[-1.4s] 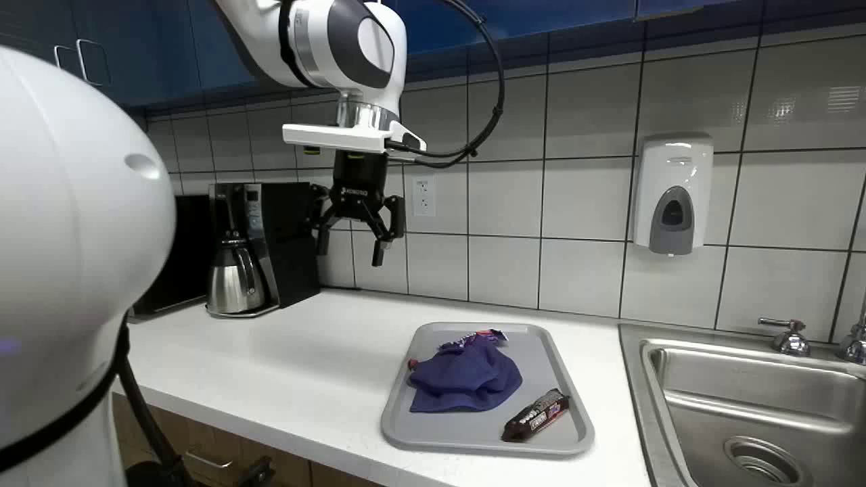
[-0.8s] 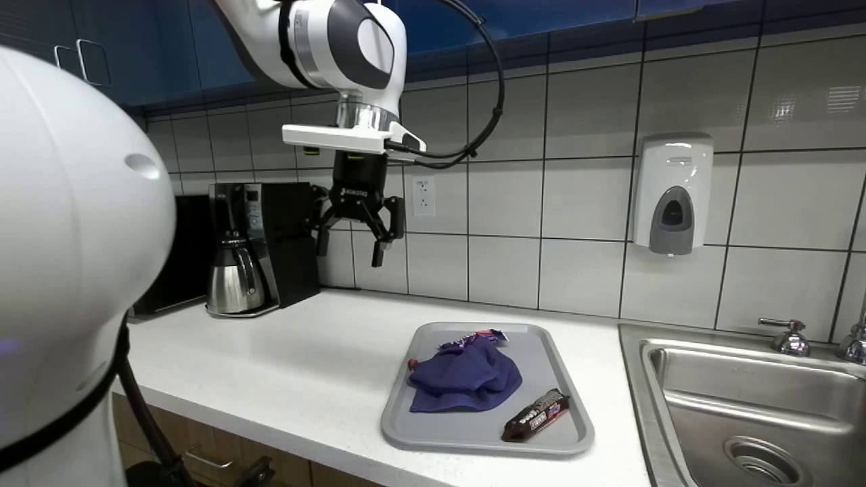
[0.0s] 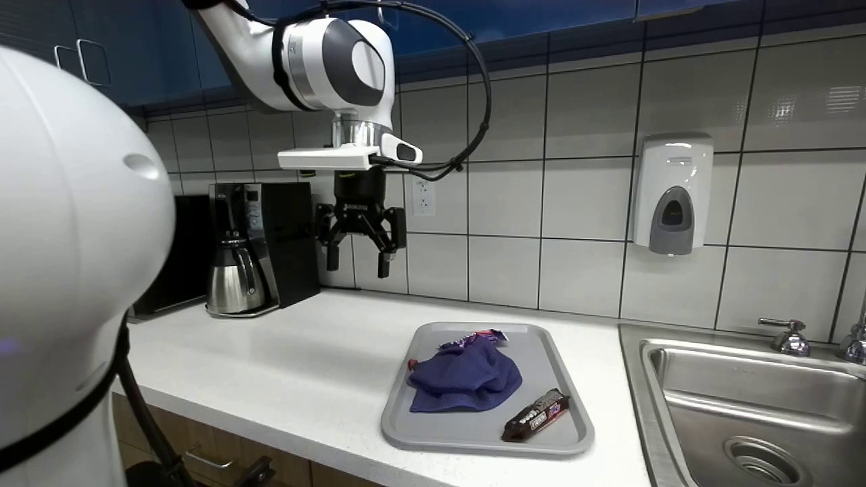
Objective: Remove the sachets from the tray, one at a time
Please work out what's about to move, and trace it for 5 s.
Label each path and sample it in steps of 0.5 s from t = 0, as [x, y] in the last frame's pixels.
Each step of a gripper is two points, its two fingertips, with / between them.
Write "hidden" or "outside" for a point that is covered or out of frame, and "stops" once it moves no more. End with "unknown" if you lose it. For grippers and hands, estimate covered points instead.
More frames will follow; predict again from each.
gripper: [383, 277]/[335, 271] [401, 289]/[358, 284] [415, 300]/[376, 295] [429, 305]/[395, 298] [447, 312]/[418, 303] [463, 317]/[436, 308] [467, 323]/[442, 315] [469, 329]/[446, 320] [477, 339]/[456, 330] [480, 342]/[460, 332] [485, 341]/[465, 331]

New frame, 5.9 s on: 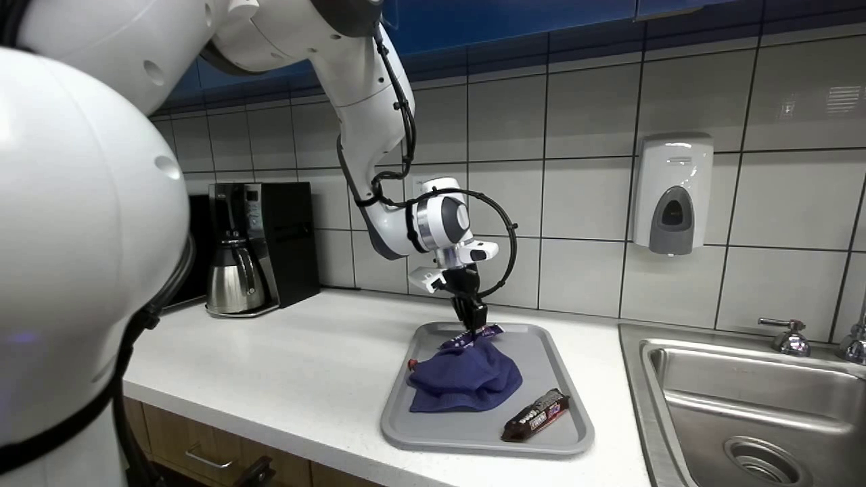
purple snack sachet: [471, 338] [470, 321] [447, 311] [410, 307] [383, 306] [373, 314] [364, 323] [360, 331] [359, 335] stops
gripper: [479, 343]/[475, 340] [478, 326]/[474, 324] [453, 315]/[450, 313] [417, 310]/[413, 308] [390, 309]/[386, 307] [376, 315]/[372, 313] [371, 326]/[367, 324] [367, 333]/[363, 332] [369, 337]/[361, 334] [381, 330]/[363, 322] [394, 316]/[376, 307]

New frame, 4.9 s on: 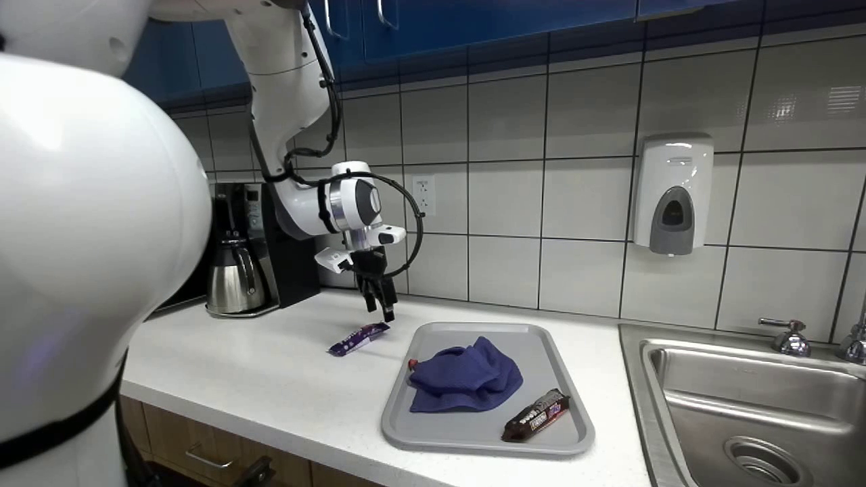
gripper: [390, 320]/[372, 311] [403, 310]/[385, 301] [420, 308]/[401, 299] [439, 311]/[419, 300] [466, 319]/[445, 306] [502, 333]/[476, 318] [529, 351]/[495, 335] [551, 374]/[512, 355] [556, 390]/[515, 369] [557, 407]/[516, 384] [559, 419]/[518, 395]

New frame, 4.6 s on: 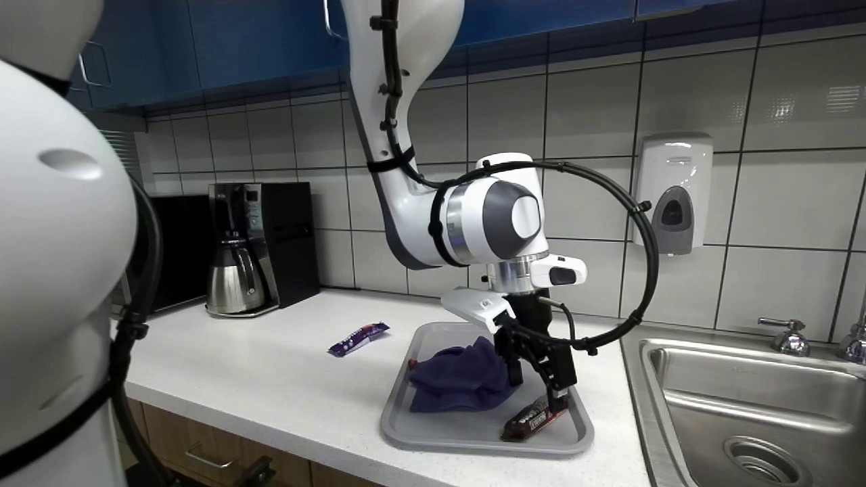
brown snack sachet: [536, 415] [536, 415] [536, 415] [537, 416] [538, 412] [545, 395] [562, 375] [582, 370] [598, 378] [609, 393] [616, 406]
gripper: [558, 410]/[517, 387] [560, 421]/[519, 396] [561, 428]/[520, 402] [552, 430]/[531, 416] [547, 423]/[539, 417] [551, 404]/[543, 400] [571, 382]/[563, 378] [595, 377]/[585, 373] [611, 386]/[600, 381] [621, 405]/[609, 400] [627, 418]/[616, 412]

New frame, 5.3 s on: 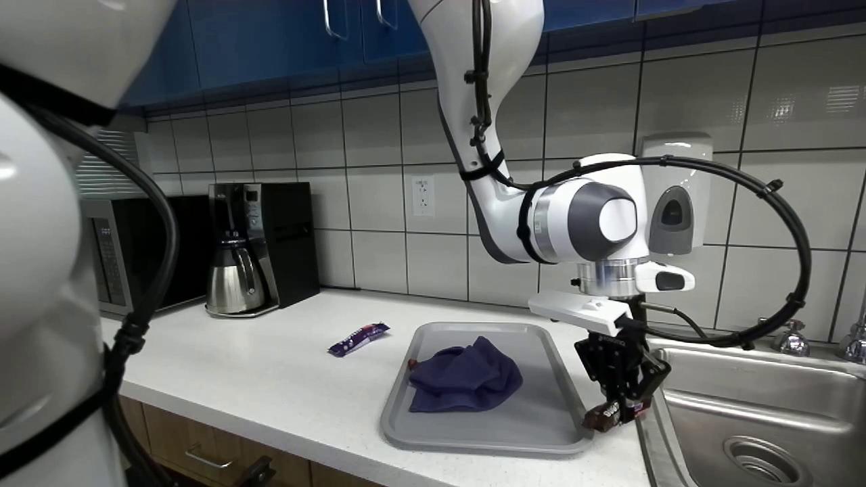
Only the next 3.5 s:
brown snack sachet: [618, 410] [622, 417] [631, 434] stops
gripper: [629, 422]/[617, 417] [634, 426]/[616, 417] [653, 425]/[603, 404] [647, 414]/[591, 392] [622, 383]/[570, 366] [582, 359]/[533, 345] [540, 336]/[493, 325] [504, 319]/[459, 310]

